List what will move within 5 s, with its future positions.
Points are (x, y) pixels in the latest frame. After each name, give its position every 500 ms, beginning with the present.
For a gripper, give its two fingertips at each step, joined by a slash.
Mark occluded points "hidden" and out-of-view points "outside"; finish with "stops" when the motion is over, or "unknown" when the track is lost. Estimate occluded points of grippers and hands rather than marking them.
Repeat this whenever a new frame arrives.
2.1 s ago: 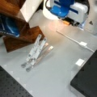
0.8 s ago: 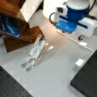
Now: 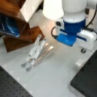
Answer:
gripper: (69, 45)/(82, 51) (73, 51)/(86, 56) (71, 55)/(84, 58) (71, 59)/(83, 59) (73, 63)/(84, 63) (77, 65)/(87, 63) (80, 66)/(89, 64) (77, 65)/(85, 62) (76, 64)/(83, 61) (78, 65)/(85, 62) (78, 64)/(85, 61)

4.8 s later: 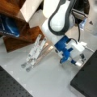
black box lid with white handle: (89, 77) (89, 77) (89, 77) (89, 77) (90, 76) (91, 75) hidden hidden hidden hidden hidden
gripper: (78, 65)/(85, 62) (79, 64)/(85, 61) (82, 64)/(83, 63) (82, 63)/(83, 63) (83, 61)/(84, 61) (87, 59)/(88, 59) (92, 57)/(93, 57) outside outside outside outside

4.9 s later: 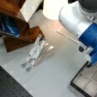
gripper: outside outside outside outside outside outside outside outside outside (92, 37)/outside (89, 29)/outside

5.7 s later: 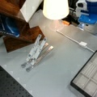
gripper: (89, 25)/outside (89, 23)/outside (87, 23)/outside (89, 24)/(95, 27) (92, 26)/(93, 27) (92, 31)/(92, 31) (91, 35)/(91, 35) (90, 39)/(90, 39) (89, 42)/(89, 42) (88, 44)/(88, 44) (87, 46)/(87, 46)

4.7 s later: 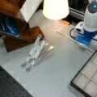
gripper: (88, 44)/(88, 44) (86, 47)/(86, 47) (85, 48)/(85, 48) (84, 45)/(85, 45) (84, 42)/(84, 42) (82, 39)/(82, 39) (82, 37)/(82, 37) (83, 34)/(83, 34) (81, 30)/(87, 32) (78, 26)/(90, 30) (68, 28)/(80, 34)

